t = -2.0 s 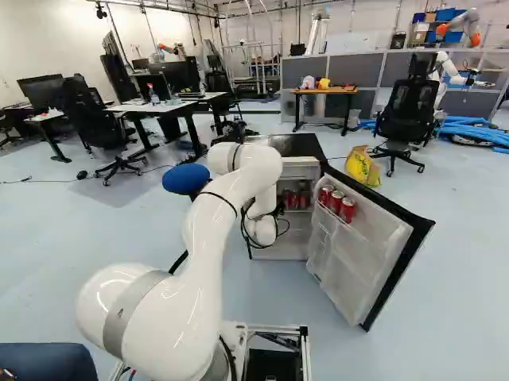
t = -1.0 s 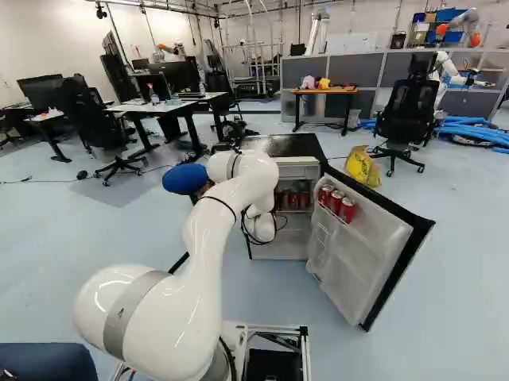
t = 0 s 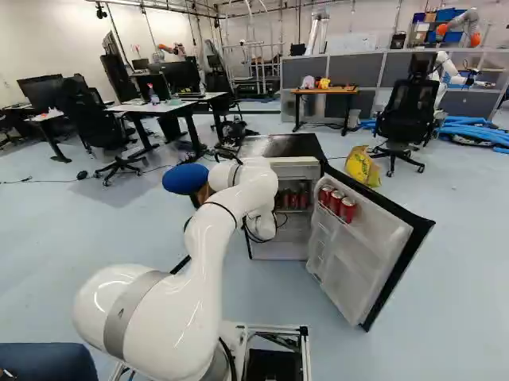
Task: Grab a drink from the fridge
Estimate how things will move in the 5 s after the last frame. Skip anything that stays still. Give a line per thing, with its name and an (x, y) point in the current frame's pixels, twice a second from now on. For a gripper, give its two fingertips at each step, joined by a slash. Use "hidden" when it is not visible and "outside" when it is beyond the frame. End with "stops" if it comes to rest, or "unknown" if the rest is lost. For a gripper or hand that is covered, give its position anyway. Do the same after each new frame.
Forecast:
red soda can: (275, 199) (275, 199) (275, 199) (275, 199) (274, 199) (273, 198) (272, 199) (269, 202) (268, 205) stops
black gripper with orange fingertips: (263, 198)/(285, 198) (266, 198)/(284, 198) (270, 198)/(281, 198) (270, 199)/(280, 199) (269, 199)/(279, 199) (268, 198)/(278, 198) (266, 199)/(277, 199) (264, 202)/(275, 202) (262, 205)/(274, 205) stops

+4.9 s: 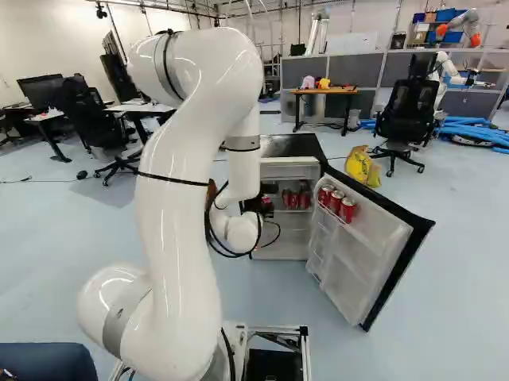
red soda can: (265, 208) (264, 203) (263, 198) (263, 195) (263, 192) (263, 187) (264, 182) (264, 175) (265, 167) (265, 158) (265, 149)
black gripper with orange fingertips: (258, 207)/(272, 207) (257, 202)/(271, 202) (256, 198)/(270, 198) (256, 194)/(270, 194) (255, 191)/(270, 191) (255, 186)/(271, 186) (256, 181)/(272, 181) (256, 174)/(272, 174) (257, 165)/(273, 165) (257, 157)/(273, 157) (257, 148)/(273, 148)

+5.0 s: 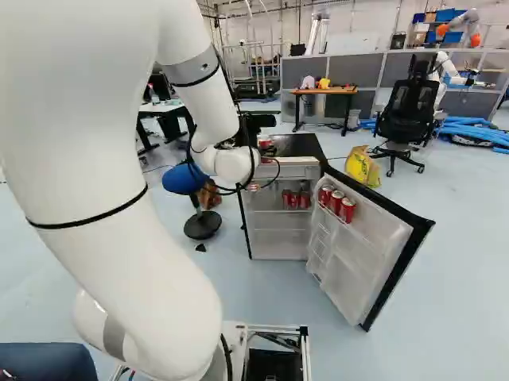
red soda can: (265, 149) (262, 141) (261, 138) stops
black gripper with orange fingertips: (257, 148)/(273, 148) (255, 140)/(270, 140) (254, 137)/(268, 137) (255, 136)/(269, 136) stops

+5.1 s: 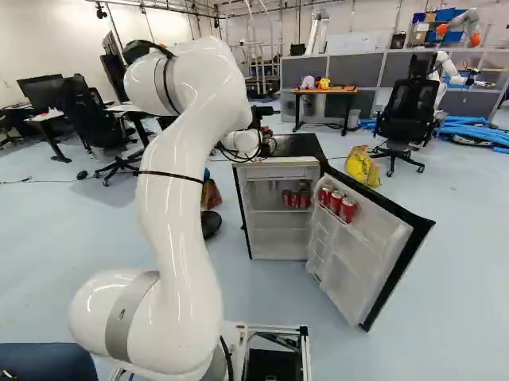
black gripper with orange fingertips: (258, 135)/(270, 135) (254, 135)/(273, 135) (250, 134)/(278, 134) (246, 136)/(276, 136) (248, 136)/(279, 136) (252, 135)/(285, 135) (257, 134)/(290, 136) (264, 136)/(299, 138) (274, 139)/(309, 143) (286, 144)/(323, 148) (302, 148)/(339, 156)

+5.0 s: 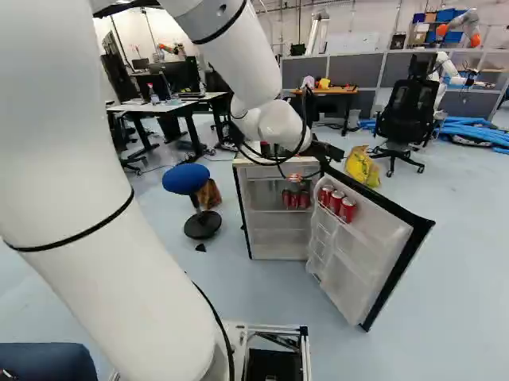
black gripper with orange fingertips: (302, 148)/(339, 156) (313, 155)/(352, 165) (322, 165)/(364, 175) (336, 163)/(379, 175) (348, 157)/(390, 172) (352, 160)/(393, 178) (357, 163)/(396, 184) (362, 166)/(398, 190) (361, 169)/(396, 195) (360, 175)/(394, 200) (356, 181)/(389, 203)

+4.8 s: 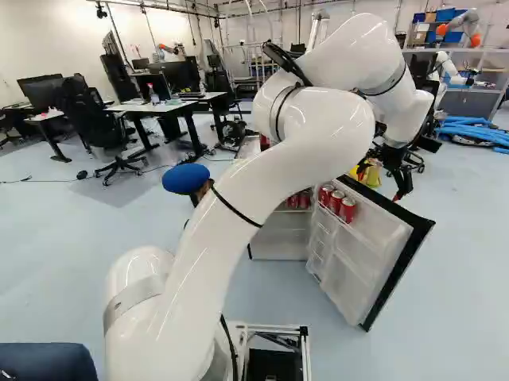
black mini fridge door: (366, 246) (342, 246) (317, 246) (296, 241) (287, 232) (282, 226) (280, 222) (279, 219) stops
black gripper with orange fingertips: (359, 179)/(392, 202) (352, 184)/(384, 206) (345, 188)/(377, 211) (339, 195)/(371, 218) (334, 206)/(371, 228) (332, 215)/(373, 234) (332, 220)/(375, 234) (329, 217)/(371, 230) (325, 211)/(366, 223) (319, 205)/(360, 215) (309, 198)/(351, 208)

